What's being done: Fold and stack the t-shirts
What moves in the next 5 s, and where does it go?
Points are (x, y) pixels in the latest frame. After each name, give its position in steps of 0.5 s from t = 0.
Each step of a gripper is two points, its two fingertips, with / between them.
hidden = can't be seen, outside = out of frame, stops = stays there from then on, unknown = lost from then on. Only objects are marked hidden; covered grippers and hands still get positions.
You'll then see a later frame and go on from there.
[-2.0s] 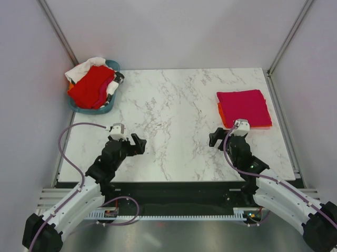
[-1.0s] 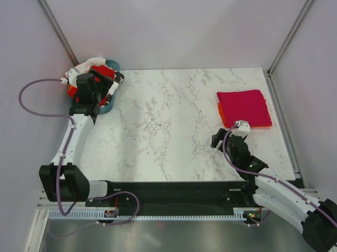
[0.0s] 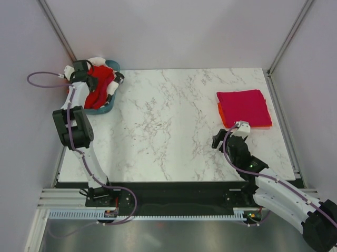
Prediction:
red t-shirt: (92, 87) (94, 81) (147, 82) (169, 127) (168, 129) stops
stack of folded magenta and orange t-shirts: (244, 109) (244, 109) (244, 109) (244, 109) (244, 109) (244, 109) (245, 109) (252, 108) (254, 108) stops
robot's left gripper: (96, 85)/(96, 85) (84, 65)/(84, 65) (138, 50)/(138, 50) (137, 105)/(151, 97) (143, 115)/(158, 109) (148, 122)/(163, 119) (148, 126)/(162, 125) (150, 126)/(163, 126) (152, 128)/(165, 128) (154, 129)/(166, 128) (158, 131)/(158, 131)
robot's right gripper: (214, 137)/(227, 140) (214, 138)/(227, 140) (216, 136)/(230, 139) (218, 135)/(232, 139) (210, 127)/(224, 130) (211, 115)/(220, 117) (215, 111)/(222, 114) (225, 109)/(234, 113) (200, 120)/(208, 120) (183, 144)/(188, 143) (186, 144)/(186, 144)

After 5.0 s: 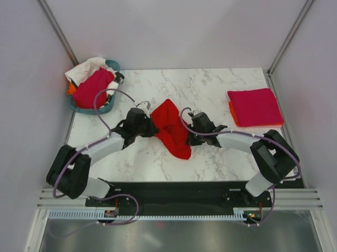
red t-shirt: (171, 129) (187, 130) (190, 131) (193, 132) (195, 132) (194, 132) (190, 129) (188, 127) (188, 125) (182, 108) (175, 104)
robot's left gripper: (158, 130)/(158, 130) (140, 125)/(153, 125) (142, 126)/(156, 123) (167, 110)/(179, 108) (181, 108)/(194, 108) (189, 117)/(200, 118) (180, 118)/(180, 118) (179, 111)/(179, 111) (179, 111)/(179, 111) (142, 88)/(142, 88) (117, 118)/(117, 118)
robot's right gripper: (187, 143)/(187, 143) (209, 127)/(212, 127) (209, 130)/(226, 132) (212, 131)/(220, 133) (216, 130)/(216, 130) (221, 130)/(221, 130) (215, 128)/(226, 131) (207, 118)/(217, 120) (207, 121)/(207, 121) (212, 91)/(212, 91) (222, 112)/(222, 112)

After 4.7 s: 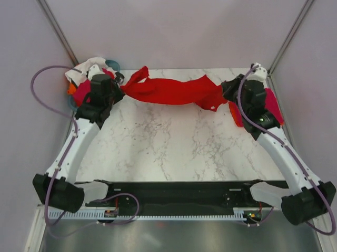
red t-shirt: (174, 91) (175, 115) (175, 131) stops
robot's left gripper: (121, 90)/(121, 90) (115, 137)/(117, 134) (114, 136)/(123, 127) (119, 140)/(129, 132) (120, 140)/(129, 132) (120, 140)/(129, 132) (121, 140)/(130, 133) stops
robot's right gripper: (223, 84)/(223, 84) (214, 132)/(217, 133) (210, 129)/(219, 132) (216, 126)/(225, 128) (219, 127)/(224, 129) (222, 133)/(222, 133) (223, 131)/(223, 131) (224, 131)/(224, 131) (221, 130)/(224, 132) (221, 133)/(226, 134) (223, 134)/(223, 134)

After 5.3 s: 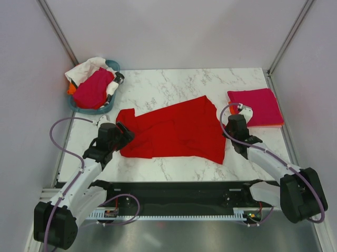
red t-shirt: (176, 132) (176, 132) (176, 132) (176, 132) (176, 131) (171, 126) (178, 124) (180, 126) (180, 127) (180, 127) (178, 129)
robot's left gripper: (125, 140)/(134, 134) (138, 141)/(149, 139) (143, 147)/(156, 148) (145, 149)/(152, 150) (140, 139)/(140, 139) (118, 129)/(118, 129) (128, 127)/(135, 123) (126, 146)/(137, 141) (137, 140)/(149, 136) (141, 135)/(141, 135) (115, 134)/(119, 130)
robot's right gripper: (227, 129)/(227, 129) (227, 126)/(227, 126) (226, 126)/(226, 126) (226, 127)/(226, 127) (228, 125)/(228, 125) (221, 109)/(221, 109) (230, 98)/(230, 98) (246, 117)/(246, 117) (242, 130)/(242, 130) (238, 130)/(238, 130) (241, 123)/(241, 123)

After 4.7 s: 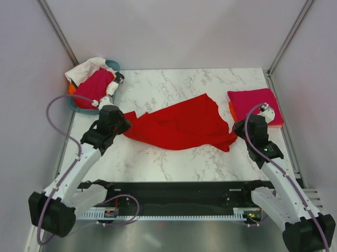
red t-shirt: (181, 126) (175, 131) (175, 131) (175, 131) (175, 131) (175, 131) (175, 131) (176, 131) (175, 109) (183, 97) (196, 124)
robot's left gripper: (129, 122)/(129, 122) (110, 150)/(122, 138) (122, 134)/(134, 128) (123, 137)/(134, 132) (126, 137)/(133, 135) (126, 133)/(126, 133) (125, 130)/(125, 130) (127, 134)/(127, 134) (127, 93)/(127, 93) (86, 69)/(86, 69) (93, 56)/(93, 56)
robot's right gripper: (236, 123)/(236, 123) (242, 129)/(242, 129) (235, 131)/(235, 131) (232, 131)/(232, 131) (232, 131)/(232, 131) (232, 130)/(232, 130) (233, 126)/(233, 126) (230, 126)/(230, 126) (224, 76)/(224, 76) (281, 57)/(281, 57) (299, 38)/(299, 38)

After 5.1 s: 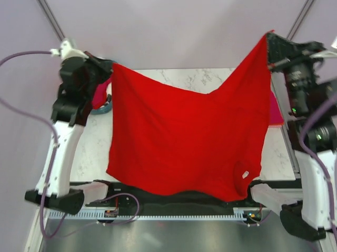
red t-shirt: (192, 133) (169, 95) (182, 46) (178, 86) (180, 99) (176, 105) (176, 106) (176, 105) (175, 103) stops
robot's left gripper: (110, 61)/(110, 61) (111, 33)/(111, 33) (100, 27)/(100, 27) (122, 98)/(122, 98) (125, 123)/(125, 123) (115, 130)/(115, 130) (116, 136)/(116, 136) (115, 129)/(115, 129) (117, 125)/(117, 125) (116, 122)/(116, 122) (115, 117)/(115, 117)
robot's right gripper: (269, 31)/(269, 31) (233, 5)/(233, 5) (261, 4)/(261, 4) (239, 77)/(239, 77) (235, 114)/(235, 114) (233, 125)/(233, 125) (235, 127)/(235, 127) (228, 104)/(228, 104) (226, 87)/(226, 87) (224, 84)/(224, 84) (224, 77)/(224, 77)

